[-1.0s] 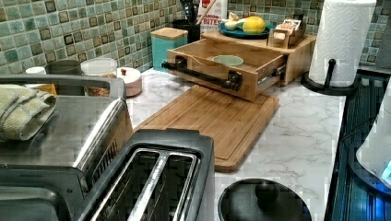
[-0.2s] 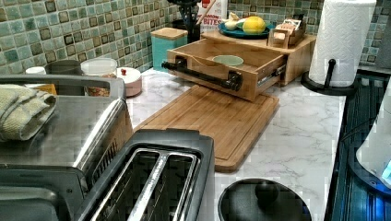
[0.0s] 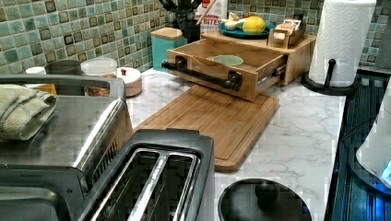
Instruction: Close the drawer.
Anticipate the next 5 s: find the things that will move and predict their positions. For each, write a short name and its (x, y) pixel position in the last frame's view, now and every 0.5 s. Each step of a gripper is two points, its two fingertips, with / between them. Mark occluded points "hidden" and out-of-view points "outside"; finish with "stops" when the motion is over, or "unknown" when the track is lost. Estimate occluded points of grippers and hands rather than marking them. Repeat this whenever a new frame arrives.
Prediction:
black robot gripper: (186, 39)/(190, 40) (179, 61)/(182, 62) (167, 71)/(170, 73) (167, 76)/(171, 77) (171, 80)/(175, 81) (176, 84)/(179, 85) (177, 73)/(181, 74) (185, 70)/(189, 71) (188, 71)/(192, 72) (191, 70)/(195, 71) (194, 69)/(198, 70)

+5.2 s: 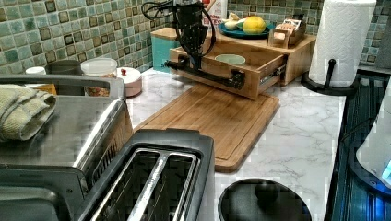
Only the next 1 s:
black robot gripper: (195, 68)/(199, 70) (201, 67)/(204, 68) (209, 70)/(213, 71)

